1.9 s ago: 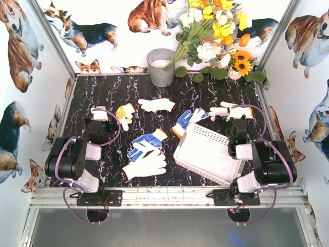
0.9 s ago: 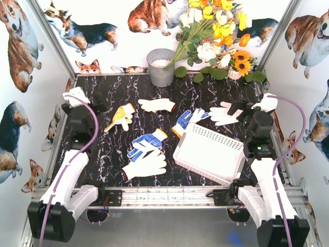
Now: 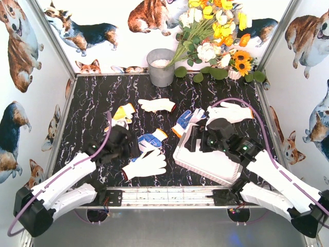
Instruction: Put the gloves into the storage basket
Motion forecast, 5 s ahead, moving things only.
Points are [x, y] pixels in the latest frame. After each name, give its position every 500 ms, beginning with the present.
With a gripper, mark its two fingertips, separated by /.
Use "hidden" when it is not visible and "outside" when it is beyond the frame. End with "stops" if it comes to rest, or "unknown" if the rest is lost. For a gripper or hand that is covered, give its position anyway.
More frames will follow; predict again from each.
white glove with red cuff: [145, 166] [147, 166] [156, 164] [159, 163] [160, 158] [161, 151] [159, 131] [157, 109] [155, 113] [153, 116] [145, 120]
white glove with red cuff: [157, 105] [157, 105] [157, 105] [157, 105] [157, 105] [157, 105] [158, 102] [158, 98] stops
blue and white glove with orange cuff: [147, 144] [147, 144] [149, 142] [150, 141] [150, 138] [151, 133] [151, 126] [151, 119] stops
blue and white glove with orange cuff: [189, 121] [189, 121] [189, 121] [189, 121] [189, 121] [189, 121] [191, 117] [193, 113] stops
left gripper: [133, 145]/[137, 157] [142, 157]/[143, 169] [153, 164]/[157, 172] [149, 169]/[152, 173] [147, 167]/[148, 169] [147, 161]/[148, 163] [151, 135]/[153, 136] [156, 106]/[157, 108] [155, 109]/[156, 111] [153, 112]/[154, 114] [142, 118]/[143, 120]
right gripper: [186, 148]/[193, 132] [184, 147]/[192, 131] [182, 148]/[190, 132] [177, 150]/[184, 135] [174, 151]/[181, 136] [173, 151]/[180, 136] [172, 145]/[182, 131] [170, 137]/[184, 125] [165, 128]/[178, 121] [159, 119]/[170, 118] [148, 119]/[150, 121]

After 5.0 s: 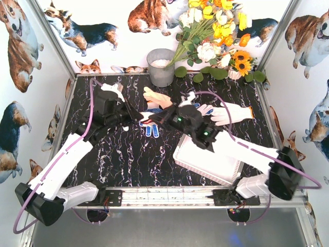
white glove with red cuff: [145, 118] [143, 142] [143, 158] [149, 163] [152, 162] [151, 160] [150, 160] [146, 162] stops
left gripper: [142, 116]/[143, 118] [137, 144]/[138, 147] [134, 152]/[138, 158] [136, 151]/[143, 159] [138, 154]/[146, 163] [139, 154]/[146, 162] [140, 154]/[146, 163] [137, 157]/[143, 166] [137, 155]/[144, 164] [139, 153]/[145, 161] [140, 142]/[145, 153]
right gripper: [149, 117]/[151, 119] [143, 145]/[145, 147] [143, 169]/[145, 170] [152, 178]/[153, 179] [155, 178]/[157, 176] [151, 177]/[155, 168] [150, 173]/[154, 161] [149, 168]/[151, 156] [150, 174]/[152, 160] [152, 175]/[153, 162] [154, 170]/[155, 156]

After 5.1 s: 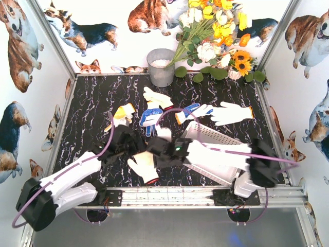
white glove with red cuff: [158, 98] [158, 98] [158, 98] [158, 98] [157, 99] [156, 98] [154, 114] [159, 128] [165, 141] [159, 141] [154, 139]
left gripper: [140, 139]/[145, 150] [120, 107]/[129, 121] [98, 112]/[111, 126] [96, 114]/[111, 127] [96, 114]/[110, 127] [96, 114]/[110, 127] [109, 113]/[122, 130] [130, 123]/[141, 137] [151, 132]/[160, 144] [156, 137]/[159, 141] [155, 137]/[156, 139]
right gripper: [154, 168]/[155, 153] [162, 133]/[164, 118] [161, 112]/[161, 99] [161, 109]/[159, 99] [161, 109]/[160, 105] [163, 104]/[163, 102] [165, 110]/[166, 109] [165, 123]/[166, 123] [165, 136]/[166, 136] [162, 136]/[164, 137] [166, 132]/[171, 129]

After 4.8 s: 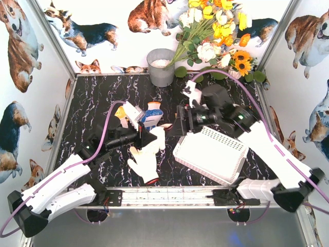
white glove with red cuff: [156, 139] [151, 141] [148, 142] [147, 142] [144, 139] [137, 132] [134, 130] [138, 138] [141, 149] [142, 157] [145, 161]
left gripper: [156, 136]/[157, 138] [153, 139]/[154, 140] [151, 140]/[152, 142] [148, 141]/[149, 142] [139, 142]/[140, 144] [129, 138]/[131, 140] [127, 134]/[129, 136] [128, 137]/[131, 140] [124, 139]/[129, 145] [123, 139]/[129, 147] [125, 146]/[131, 157]
right gripper: [166, 135]/[171, 129] [165, 126]/[172, 129] [163, 122]/[171, 130] [159, 127]/[166, 130] [153, 129]/[157, 130] [144, 126]/[145, 128] [139, 127]/[140, 129] [139, 138]/[141, 140] [144, 154]/[145, 156] [147, 167]/[149, 169] [151, 170]/[155, 163]

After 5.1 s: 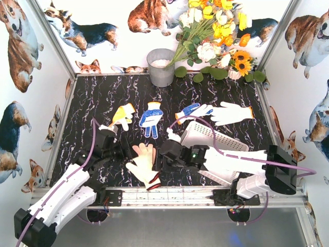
left gripper: [125, 148]/[132, 160] [132, 156]/[142, 168] [132, 159]/[143, 170] [132, 161]/[144, 172] [133, 161]/[144, 172] [133, 161]/[144, 172] [134, 161]/[144, 172] [134, 160]/[144, 172] [134, 155]/[144, 166] [134, 158]/[144, 168] [133, 164]/[143, 175]
right gripper: [153, 171]/[157, 161] [155, 170]/[157, 156] [154, 171]/[156, 158] [153, 172]/[155, 158] [153, 176]/[156, 162] [154, 180]/[158, 166] [153, 182]/[158, 169] [150, 182]/[155, 169] [151, 180]/[156, 167] [151, 180]/[156, 167] [154, 182]/[158, 169]

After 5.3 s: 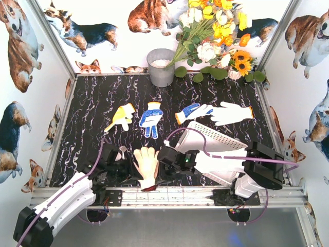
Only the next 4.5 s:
white glove with red cuff: [147, 170] [145, 170] [144, 170] [144, 170] [144, 169] [145, 164] stops
white glove with red cuff: [147, 167] [145, 168] [144, 168] [144, 168] [144, 167] [145, 162] stops
left gripper: [133, 168]/[143, 180] [132, 169]/[142, 181] [131, 170]/[141, 182] [131, 170]/[141, 182] [131, 170]/[141, 182] [134, 165]/[145, 177] [133, 158]/[143, 169] [136, 154]/[141, 165] [136, 156]/[144, 166] [136, 157]/[145, 167]
right gripper: [155, 184]/[159, 170] [153, 185]/[157, 172] [151, 181]/[155, 168] [150, 177]/[154, 164] [153, 175]/[154, 162] [156, 165]/[156, 153] [152, 157]/[153, 145] [152, 165]/[155, 152] [152, 171]/[155, 158] [153, 175]/[156, 162]

